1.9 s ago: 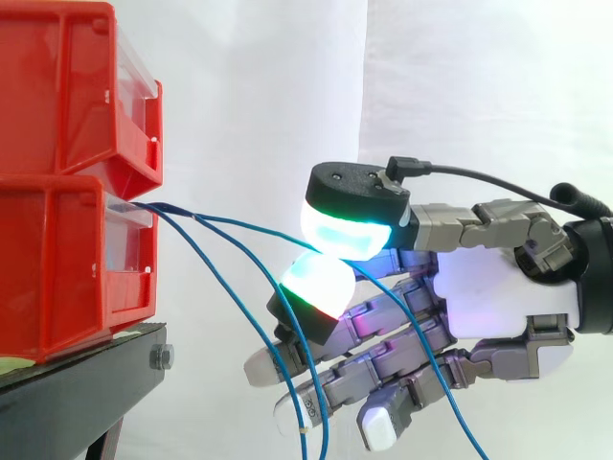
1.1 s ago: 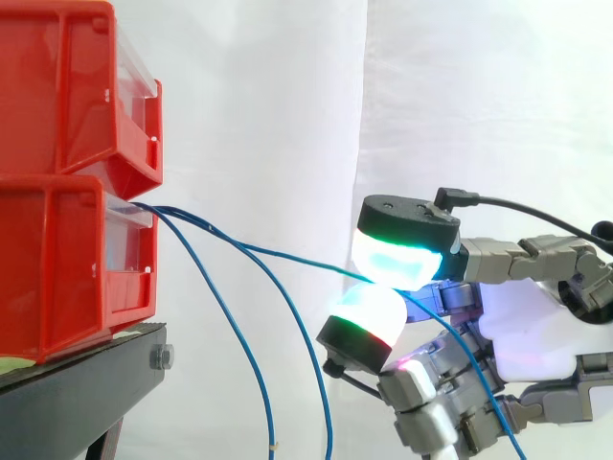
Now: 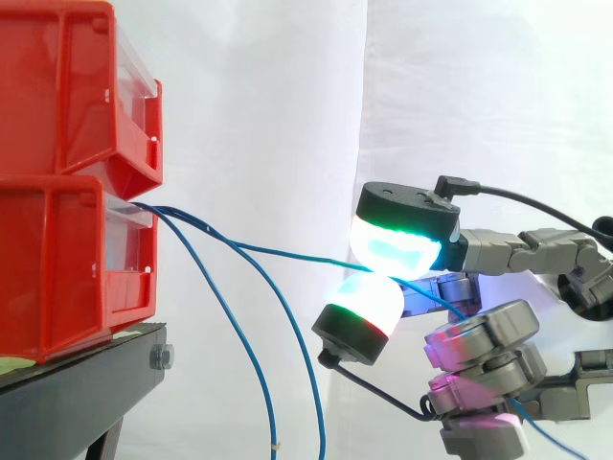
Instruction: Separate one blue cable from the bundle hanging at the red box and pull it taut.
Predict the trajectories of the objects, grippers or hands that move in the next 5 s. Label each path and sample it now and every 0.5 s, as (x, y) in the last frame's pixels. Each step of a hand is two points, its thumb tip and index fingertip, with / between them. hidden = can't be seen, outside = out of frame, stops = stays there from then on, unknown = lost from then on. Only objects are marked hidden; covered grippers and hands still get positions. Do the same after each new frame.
blue cable: (379, 274) (379, 287) (376, 295) (373, 303) (374, 303) (374, 304) (374, 297) (369, 305) (368, 311) stops
five-fingered robot hand: (375, 259)/(376, 286) (378, 272)/(378, 301) (376, 279)/(377, 308) (374, 287)/(376, 315) (374, 286)/(376, 318) (372, 288)/(376, 319) (372, 281)/(378, 320) (374, 289)/(379, 322) (374, 297)/(379, 326) (377, 299)/(377, 328) (374, 292)/(377, 324)

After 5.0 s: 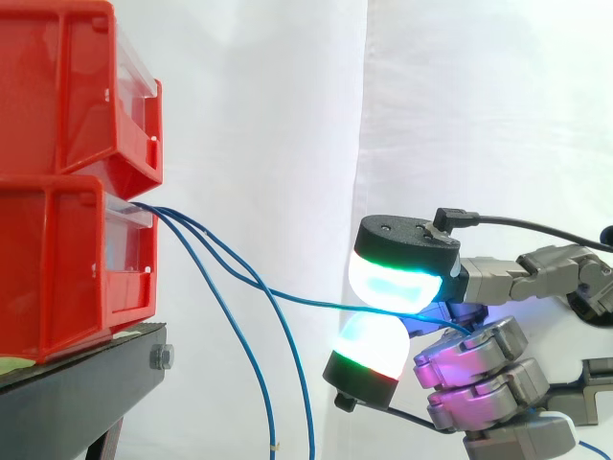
blue cable: (372, 310) (371, 311) (370, 312) (371, 309) (371, 305) (375, 296) (370, 287) (365, 293) (368, 286) (367, 289) (361, 299)
five-fingered robot hand: (374, 292)/(377, 324) (376, 295)/(378, 326) (377, 296)/(380, 326) (378, 293)/(381, 323) (378, 289)/(383, 320) (378, 280)/(382, 319) (379, 269)/(379, 319) (375, 287)/(380, 323) (372, 277)/(381, 323) (370, 278)/(381, 324) (369, 287)/(379, 325)

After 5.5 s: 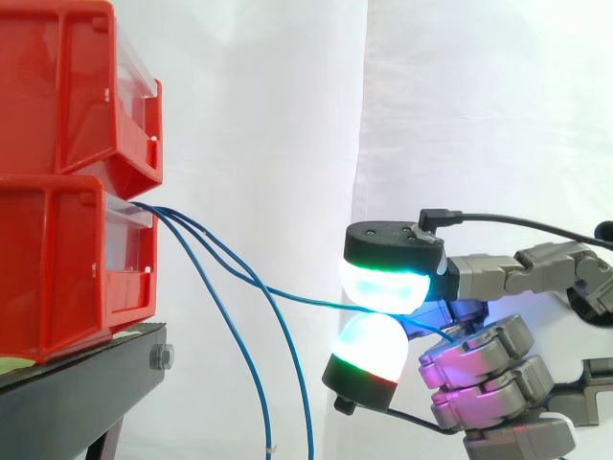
blue cable: (356, 309) (357, 309) (362, 308) (366, 308) (371, 323) (377, 339) (385, 344) (395, 312) stops
blue cable: (266, 291) (265, 291) (262, 292) (260, 292) (267, 291) (274, 290) (287, 287) (313, 276) stops
blue cable with tape marker: (226, 315) (226, 315) (227, 315) (227, 315) (220, 316) (214, 317) (211, 318) (217, 316) stops
five-fingered robot hand: (368, 295)/(377, 326) (369, 296)/(379, 325) (370, 295)/(381, 324) (372, 294)/(383, 323) (415, 313)/(428, 343) (458, 332)/(473, 363) (495, 337)/(510, 368) (492, 297)/(504, 324) (483, 294)/(495, 320) stops

